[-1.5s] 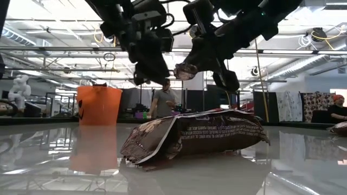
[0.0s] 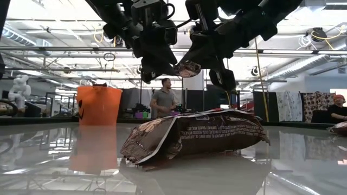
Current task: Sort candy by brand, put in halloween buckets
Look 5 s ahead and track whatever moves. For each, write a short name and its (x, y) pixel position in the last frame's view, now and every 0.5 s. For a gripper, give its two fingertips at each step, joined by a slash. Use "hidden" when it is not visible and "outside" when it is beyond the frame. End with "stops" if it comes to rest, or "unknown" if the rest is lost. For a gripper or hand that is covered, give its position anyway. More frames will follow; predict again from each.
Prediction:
brown wrapped candy bar: (187, 69) (179, 78) (170, 87) (152, 84) (131, 79) (110, 73) (108, 86) hidden hidden hidden hidden
brown wrapped candy bar: (194, 136) (194, 136) (194, 136) (194, 136) (194, 136) (194, 136) (194, 136) (194, 136) (190, 122) (186, 108) (182, 94)
robot's left gripper: (175, 73)/(176, 62) (175, 69)/(175, 64) (176, 68)/(176, 68) (158, 65)/(158, 65) (122, 48)/(122, 48) (110, 59)/(110, 59) (109, 73)/(110, 73) (98, 76)/(101, 76) (92, 74)/(94, 75) (94, 75)/(96, 75) (101, 70)/(103, 68)
robot's right gripper: (177, 70)/(177, 71) (174, 67)/(175, 67) (175, 68)/(181, 79) (180, 56)/(189, 79) (179, 61)/(188, 82) (180, 62)/(188, 83) (197, 50)/(204, 77) (287, 18)/(245, 51) (266, 86)/(224, 101) (269, 138)/(231, 141) (236, 104)/(235, 105)

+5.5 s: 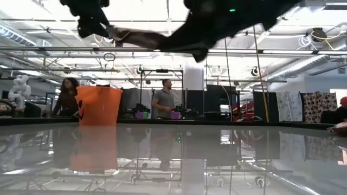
brown wrapped candy bar: (138, 38) (120, 54) (100, 72) hidden hidden hidden hidden hidden hidden hidden hidden
brown wrapped candy bar: (343, 129) (343, 129) (343, 129) (343, 129) (343, 129) (343, 129) (343, 129) (343, 129) (343, 129) (343, 129) (311, 128)
robot's left gripper: (109, 36)/(109, 25) (76, 63)/(78, 52) (78, 65)/(83, 57) (79, 65)/(84, 57) (79, 66)/(82, 59) (101, 52)/(101, 44) (118, 66)/(117, 58) (127, 71)/(127, 61) stops
robot's right gripper: (161, 48)/(161, 48) (132, 55)/(132, 55) (111, 71)/(111, 71) (114, 79)/(117, 80) (140, 69)/(145, 71) (232, 97)/(232, 100) (324, 119)/(331, 119) (324, 129)/(333, 129) (334, 129)/(343, 127) (344, 139)/outside (289, 116)/(289, 116)

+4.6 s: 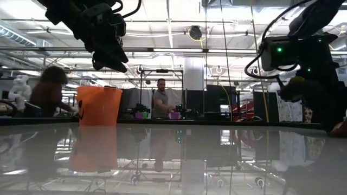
brown wrapped candy bar: (343, 129) (303, 128) (279, 127) (279, 127) (236, 99) (166, 60) (118, 61) (105, 78) hidden hidden hidden
robot's left gripper: (126, 71)/(127, 61) (126, 71)/(127, 61) (126, 71)/(127, 61) (126, 71)/(127, 61) (126, 71)/(126, 61) (103, 76)/(105, 68) (45, 85)/(44, 78) (48, 85)/(47, 79) (51, 85)/(51, 81) (79, 77)/(79, 71) (128, 16)/(126, 3)
robot's right gripper: (341, 137)/(343, 137) (270, 104)/(270, 104) (254, 95)/(256, 96) (251, 119)/(261, 123) (254, 126)/(255, 127) (167, 44)/(167, 44) (113, 53)/(113, 53) (102, 69)/(103, 71) (100, 64)/(104, 72) (116, 40)/(118, 50) (154, 19)/(157, 27)

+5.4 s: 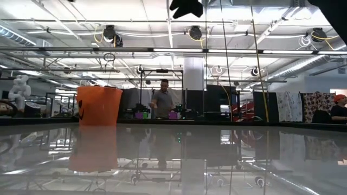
robot's left gripper: outside outside (98, 34)/(95, 19) (98, 70)/(99, 58) (100, 58)/(101, 50) (91, 50)/(89, 42) (95, 54)/(91, 45) stops
robot's right gripper: (170, 10)/(173, 18) (184, 33)/(187, 40) (229, 66)/(231, 75) (252, 90)/(252, 98) (250, 85)/(250, 93) (256, 79)/(255, 86) (263, 94)/(261, 100) stops

